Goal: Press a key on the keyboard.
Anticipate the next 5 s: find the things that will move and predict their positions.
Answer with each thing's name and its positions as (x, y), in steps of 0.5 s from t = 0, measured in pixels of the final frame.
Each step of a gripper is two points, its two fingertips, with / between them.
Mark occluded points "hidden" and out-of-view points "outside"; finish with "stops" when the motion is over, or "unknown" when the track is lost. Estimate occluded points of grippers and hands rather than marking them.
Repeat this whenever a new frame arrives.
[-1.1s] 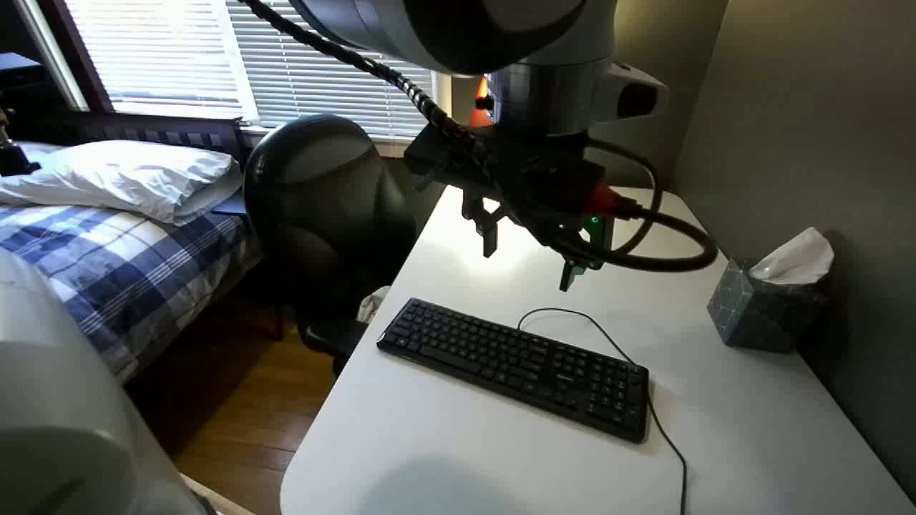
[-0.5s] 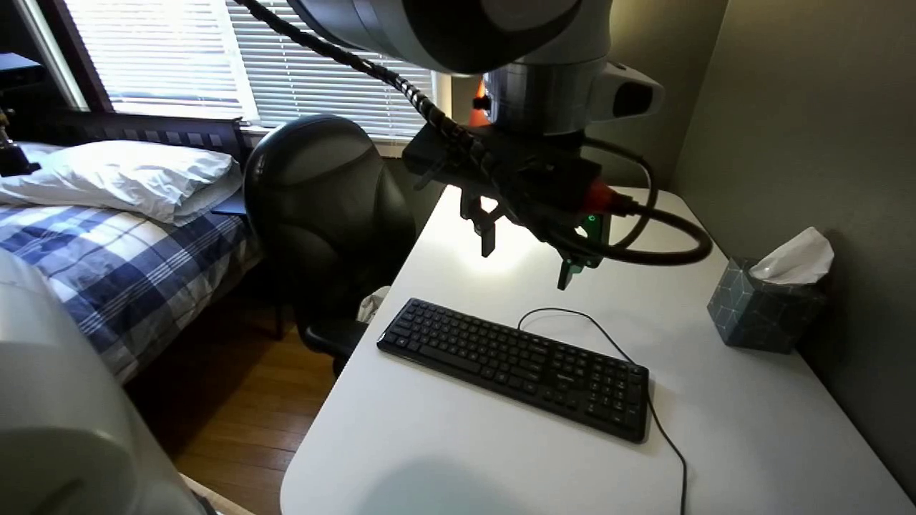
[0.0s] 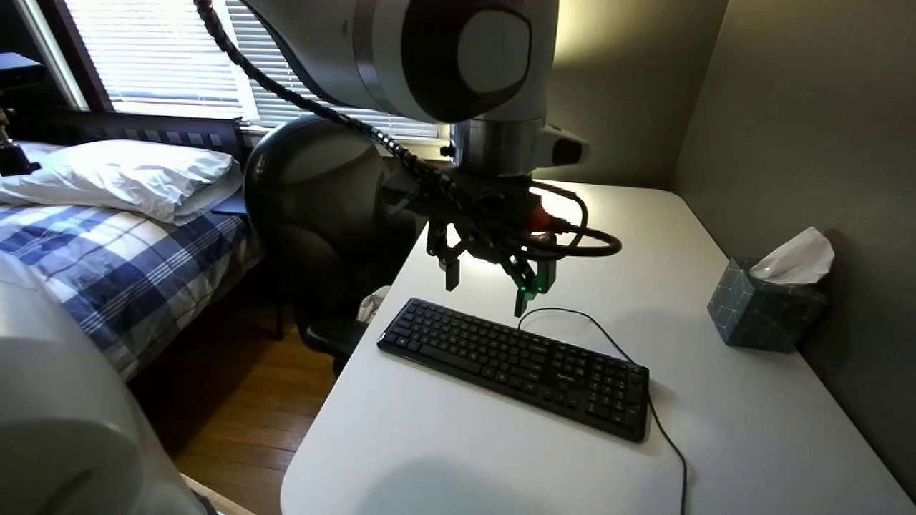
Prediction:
gripper: (519, 312)/(456, 290) (490, 345)/(431, 325) (476, 351)/(444, 341) (458, 351)/(458, 351) (455, 360)/(455, 360) (453, 360)/(452, 360) (452, 353)/(452, 353) stops

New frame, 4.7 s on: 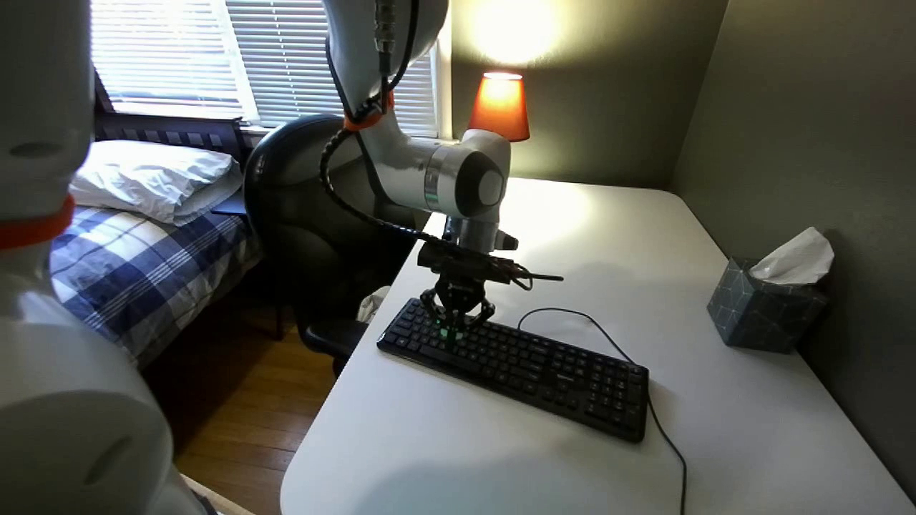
gripper: (451, 350)/(450, 350) (453, 348)/(453, 348) (453, 350)/(453, 350) (453, 350)/(453, 350) (453, 350)/(453, 350) (453, 350)/(453, 350) (454, 348)/(453, 348) (462, 342)/(448, 339) (473, 334)/(433, 326) (479, 326)/(430, 317) (483, 320)/(433, 311)

